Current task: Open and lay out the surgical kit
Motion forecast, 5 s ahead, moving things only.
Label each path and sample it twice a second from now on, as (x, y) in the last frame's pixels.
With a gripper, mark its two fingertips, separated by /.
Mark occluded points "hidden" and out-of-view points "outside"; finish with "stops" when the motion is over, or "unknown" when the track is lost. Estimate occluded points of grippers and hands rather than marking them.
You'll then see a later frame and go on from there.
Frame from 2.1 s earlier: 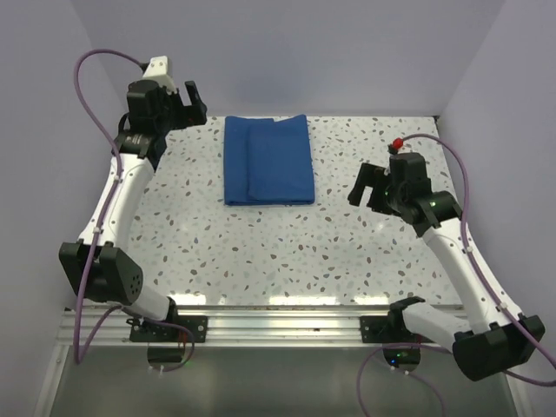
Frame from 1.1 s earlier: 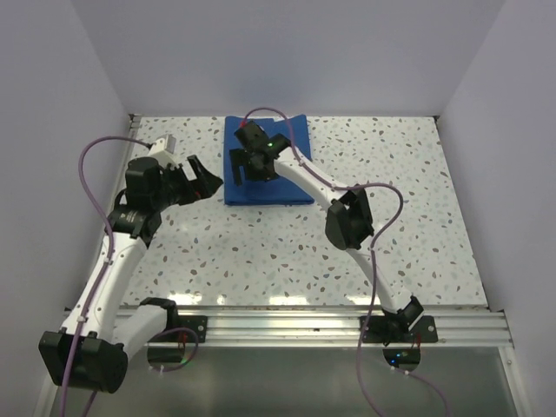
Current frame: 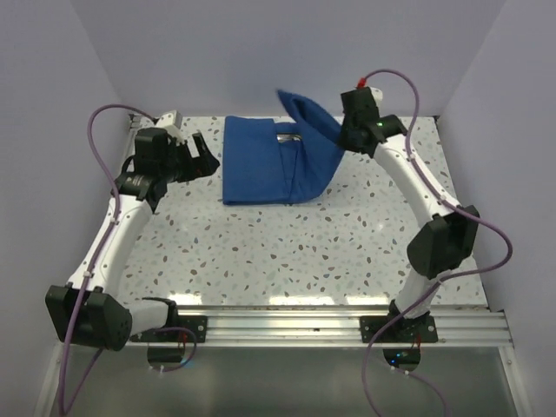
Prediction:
blue surgical drape: (281, 156) (304, 164) (304, 164) (292, 163) (275, 162) (271, 164) (271, 164) (271, 164) (271, 164) (271, 165) (270, 184)
robot's left gripper: (192, 169)/(218, 163) (264, 167)/(290, 171) (272, 193)/(290, 197) (268, 181)/(268, 181) (139, 183)/(167, 169) (152, 205)/(180, 193) (159, 206)/(187, 196) (162, 208)/(189, 198) (163, 207)/(190, 197) (161, 196)/(189, 185) (146, 147)/(175, 132)
robot's right gripper: (344, 145)/(344, 145) (368, 184)/(398, 191) (384, 177)/(416, 188) (381, 178)/(413, 187) (357, 152)/(386, 159) (343, 134)/(368, 143) (349, 145)/(371, 155) (356, 145)/(368, 151) (364, 149)/(364, 149) (366, 143)/(366, 143) (372, 219)/(372, 219)

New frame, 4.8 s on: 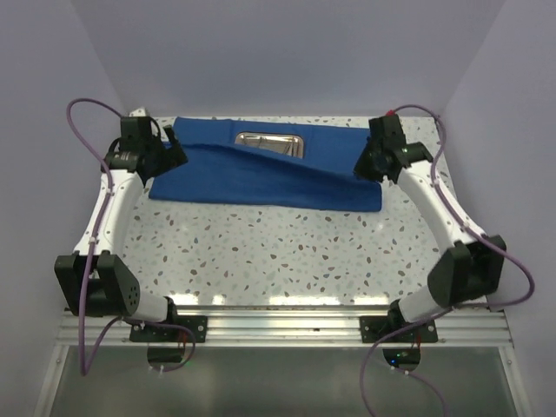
blue surgical drape: (271, 166) (269, 205) (270, 209) (271, 211) (271, 211) (277, 208) stops
robot's left gripper: (155, 172)/(183, 159) (145, 146)/(174, 130) (160, 173)/(188, 161) (181, 193)/(209, 186) (184, 187)/(209, 179) (186, 176)/(211, 167) (176, 167)/(200, 158) (221, 135)/(242, 130) (229, 150)/(245, 145) (234, 155)/(245, 152) (238, 156)/(238, 156)
robot's right gripper: (358, 173)/(358, 173) (375, 245)/(405, 256) (365, 247)/(398, 258) (349, 189)/(376, 201) (349, 169)/(373, 179) (350, 155)/(372, 166) (351, 147)/(371, 160) (312, 135)/(317, 138) (307, 154)/(312, 157) (305, 154)/(309, 156) (306, 157)/(307, 157)

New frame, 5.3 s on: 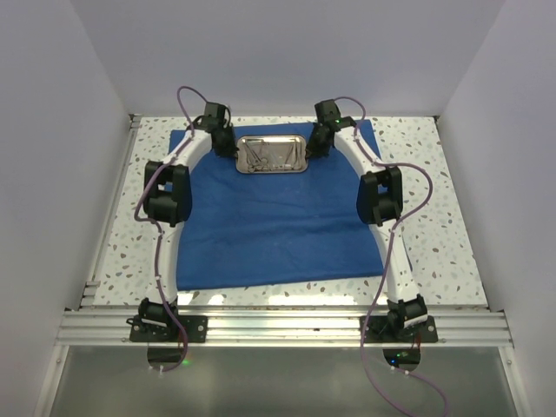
steel instrument tray: (272, 155) (277, 164) (282, 174) (282, 174) (282, 174) (282, 174) (282, 174) (282, 174) (282, 174) (283, 176) (283, 180)
steel tweezers: (298, 154) (303, 165) (308, 174) (308, 174) (308, 174) (308, 175) (308, 176) hidden (288, 231) stops
steel scissors: (255, 156) (260, 166) (265, 175) (265, 175) (265, 175) (265, 175) (265, 175) (265, 175) (265, 175) (265, 178) (265, 182)
steel tweezers: (290, 154) (296, 164) (301, 174) (301, 174) (301, 174) (301, 174) (301, 174) hidden (304, 174) hidden hidden
steel ring-handled forceps: (258, 159) (262, 169) (267, 179) (267, 179) (267, 179) (267, 179) (267, 179) (267, 179) (267, 179) (267, 181) (267, 185)
robot's left gripper: (238, 156)/(238, 156) (243, 164)/(243, 164) (236, 180)/(254, 177) (229, 175)/(250, 171) (225, 185)/(246, 182) (226, 183)/(247, 180) (230, 173)/(250, 170) (232, 164)/(252, 160) (225, 173)/(245, 169) (220, 178)/(240, 174) (221, 175)/(241, 172)
robot's right gripper: (307, 157)/(307, 157) (316, 168)/(316, 168) (315, 175)/(337, 181) (316, 160)/(330, 164) (307, 177)/(317, 179) (309, 185)/(311, 186) (316, 178)/(316, 178) (299, 210)/(299, 210) (285, 240)/(285, 240) (284, 250)/(284, 250) (287, 258)/(316, 256)

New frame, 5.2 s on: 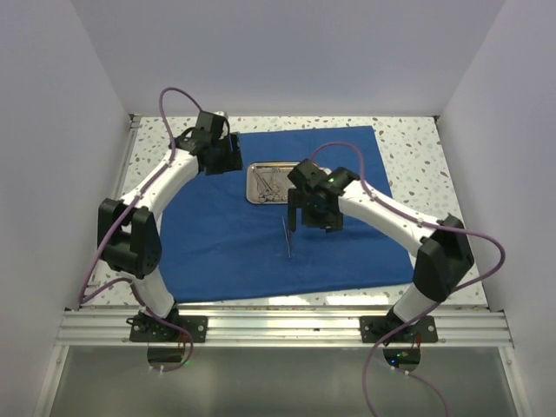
robot's left gripper: (224, 171)/(242, 168) (251, 172)/(266, 171) (258, 171)/(270, 169) (256, 176)/(264, 175) (257, 180)/(261, 180) (257, 180)/(257, 180) (252, 180)/(252, 180) (250, 191)/(263, 190) (258, 180)/(268, 180) (251, 179)/(259, 178) (255, 178)/(260, 178)
robot's right gripper: (295, 229)/(326, 230) (315, 212)/(345, 216) (328, 217)/(358, 221) (339, 224)/(369, 229) (343, 228)/(372, 234) (343, 227)/(371, 232) (342, 223)/(370, 228) (336, 217)/(364, 222) (343, 220)/(372, 226) stops

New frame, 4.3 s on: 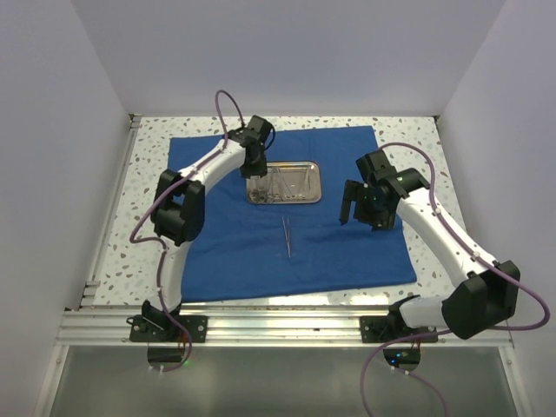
steel scissors: (262, 185) (261, 185) (260, 185) (261, 183) (265, 176) hidden (262, 180) (262, 181) (262, 179) (259, 174) (231, 237)
robot's left gripper: (251, 177)/(260, 176) (254, 181)/(261, 180) (258, 178)/(258, 178) (259, 169)/(259, 169) (249, 203)/(249, 203) (261, 178)/(278, 179) (259, 166)/(273, 166) (264, 169)/(270, 169) (267, 169)/(267, 169) (266, 151)/(266, 151) (232, 227)/(232, 227)
robot's right gripper: (343, 222)/(372, 228) (343, 223)/(371, 229) (343, 222)/(371, 228) (342, 221)/(370, 227) (329, 196)/(356, 203) (331, 198)/(358, 205) (342, 208)/(371, 215) (342, 209)/(370, 216) (343, 218)/(372, 224) (343, 216)/(371, 222) (323, 187)/(350, 194)

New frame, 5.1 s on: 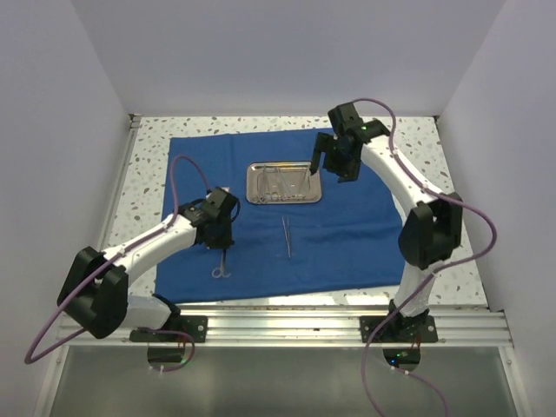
steel scissors: (222, 262) (223, 273) stops
steel tweezers: (305, 181) (305, 181) (305, 181) (305, 181) (298, 196) (294, 229) (288, 251) stops
steel ring-handled forceps: (261, 186) (261, 186) (261, 186) (261, 186) (261, 186) (261, 186) (261, 186) (261, 186) (260, 187) (255, 185) (233, 241)
robot's left gripper: (226, 245)/(227, 245) (209, 255)/(237, 250) (208, 257)/(236, 253) (212, 246)/(241, 244) (228, 206)/(254, 205) (243, 172)/(261, 170) (255, 180)/(267, 180) (258, 183)/(262, 183) (260, 183)/(260, 183) (263, 163)/(263, 163) (234, 236)/(234, 236)
robot's right gripper: (313, 174)/(339, 180) (304, 170)/(316, 173) (306, 177)/(314, 179) (306, 177)/(307, 178) (310, 179)/(310, 179) (300, 236)/(300, 236) (280, 238)/(302, 241) (304, 221)/(329, 226) (326, 215)/(350, 221) (325, 215)/(349, 222) (293, 169)/(316, 175)

